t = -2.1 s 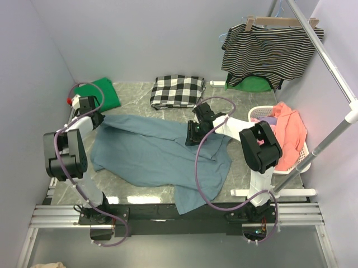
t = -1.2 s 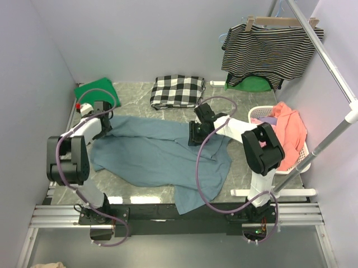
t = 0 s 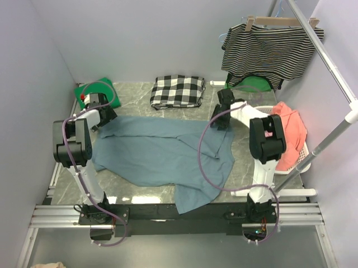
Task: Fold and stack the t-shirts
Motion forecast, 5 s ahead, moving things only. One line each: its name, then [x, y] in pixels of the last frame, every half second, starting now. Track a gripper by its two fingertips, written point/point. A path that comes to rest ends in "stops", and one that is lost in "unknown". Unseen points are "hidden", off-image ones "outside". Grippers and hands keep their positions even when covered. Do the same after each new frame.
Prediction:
blue-grey t-shirt: [167, 155] [167, 155] [167, 155] [168, 154] [171, 150] [174, 146] [177, 143] stops
robot's left gripper: [98, 128]/[112, 118] [99, 127]/[113, 118] [112, 113]/[127, 105] [119, 130]/[134, 122] [122, 127]/[136, 119] [125, 128]/[140, 120] [119, 125]/[135, 117] [127, 161]/[143, 151] [119, 171]/[135, 159] [116, 172]/[131, 160] [115, 169]/[131, 157]
robot's right gripper: [211, 126]/[219, 129] [216, 113]/[224, 116] [205, 118]/[214, 119] [204, 136]/[212, 139] [207, 129]/[215, 131] [211, 113]/[219, 114] [210, 103]/[221, 104] [192, 171]/[201, 170] [191, 188]/[201, 184] [196, 188]/[198, 187] [209, 185]/[209, 185]

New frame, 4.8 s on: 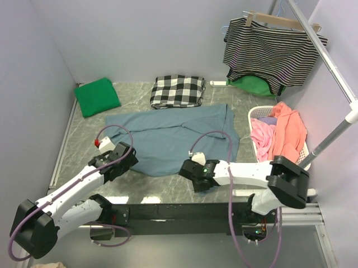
robot's left gripper: [116, 172]/[132, 160] [115, 169]/[130, 157] [114, 171]/[130, 159] [101, 170]/[114, 155] [106, 168]/[116, 156] [108, 170]/[115, 162] [109, 172]/[114, 165] [107, 172]/[111, 167] [105, 172]/[112, 163] [108, 165]/[108, 165] [107, 154]/[107, 154]
robot's right gripper: [200, 189]/[200, 189] [217, 183]/[217, 183] [221, 178]/[221, 178] [219, 167]/[219, 167] [219, 165]/[219, 165] [220, 165]/[220, 165] [220, 164]/[220, 164] [222, 164]/[222, 164] [222, 163]/[222, 163] [222, 163]/[222, 163] [228, 160]/[228, 160]

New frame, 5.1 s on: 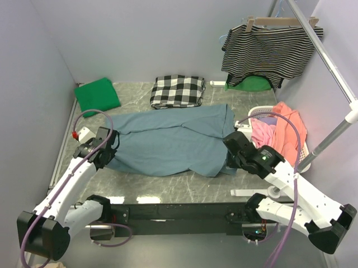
blue-grey t-shirt: [172, 142] [169, 144] [168, 145] [168, 145] [168, 145] [168, 145] [169, 144] [170, 143] [171, 140] [171, 137] [171, 135]
robot's left gripper: [107, 156]/[107, 156] [103, 164]/[112, 156] [117, 170]/[126, 163] [120, 184]/[131, 174] [118, 187]/[127, 176] [116, 183]/[122, 175] [118, 177]/[118, 177] [121, 167]/[121, 167] [113, 157]/[113, 156] [115, 146]/[116, 145] [104, 142]/[113, 136]
robot's right gripper: [229, 160]/[229, 160] [230, 161]/[230, 161] [227, 160]/[227, 160] [225, 160]/[225, 160] [224, 160]/[224, 160] [226, 159]/[226, 159] [226, 159]/[226, 159] [229, 154]/[229, 154] [226, 142]/[226, 142] [224, 135]/[224, 135] [225, 125]/[233, 125]

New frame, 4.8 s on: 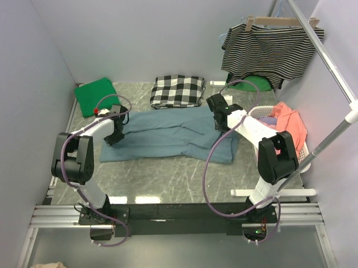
robot's left gripper: [110, 145]/[115, 141] [104, 138]/[113, 132] [112, 138]/[121, 133] [113, 140]/[124, 134] [112, 142]/[128, 134] [112, 143]/[128, 134] [112, 143]/[128, 135] [111, 143]/[127, 135] [114, 143]/[130, 134] [106, 147]/[122, 139] [115, 134]/[132, 126]
robot's right gripper: [226, 130]/[226, 130] [218, 124]/[234, 125] [201, 139]/[212, 143] [200, 140]/[210, 145] [202, 144]/[212, 149] [206, 145]/[206, 145] [203, 127]/[203, 127] [203, 118]/[214, 121] [211, 145]/[220, 148] [222, 147]/[232, 151] [222, 129]/[235, 134]

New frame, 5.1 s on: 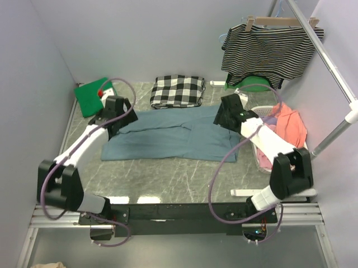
blue-grey t-shirt: [172, 135] [172, 135] [176, 140] [182, 159] [183, 168] [182, 169] [182, 169] [172, 172] [160, 175] [155, 174] [155, 174]
robot's left gripper: [116, 125]/[133, 117] [124, 128]/[140, 122] [132, 145]/[148, 139] [151, 182]/[169, 179] [151, 211]/[171, 212] [170, 143]/[189, 145] [199, 131]/[213, 136] [173, 124]/[188, 123] [145, 138]/[161, 132] [142, 119]/[158, 113] [146, 128]/[161, 124]
robot's right gripper: [218, 122]/[230, 126] [207, 125]/[219, 129] [210, 132]/[222, 135] [211, 122]/[222, 123] [195, 127]/[206, 127] [232, 103]/[247, 110] [232, 127]/[248, 133] [228, 138]/[243, 144] [219, 142]/[233, 146] [206, 130]/[220, 134] [205, 132]/[219, 136]

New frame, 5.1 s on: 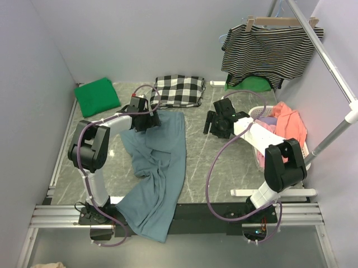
blue-grey t-shirt: [155, 174] [155, 174] [156, 174] [156, 174] [156, 174] [156, 174] [156, 173] [156, 169] [157, 166] stops
robot's left gripper: [147, 129]/[161, 124] [150, 126]/[159, 123] [156, 125]/[156, 125] [151, 114]/[151, 114] [142, 127]/[144, 126] [136, 127]/[150, 121] [130, 129]/[144, 121] [144, 111]/[156, 105] [153, 108]/[165, 103] [140, 116]/[155, 110] [126, 111]/[138, 104]
robot's right gripper: [205, 133]/[218, 136] [204, 134]/[217, 138] [203, 137]/[217, 139] [199, 140]/[212, 142] [198, 141]/[211, 143] [189, 138]/[203, 139] [168, 121]/[180, 122] [177, 116]/[189, 119] [193, 106]/[206, 110] [183, 113]/[196, 114] [192, 115]/[205, 118]

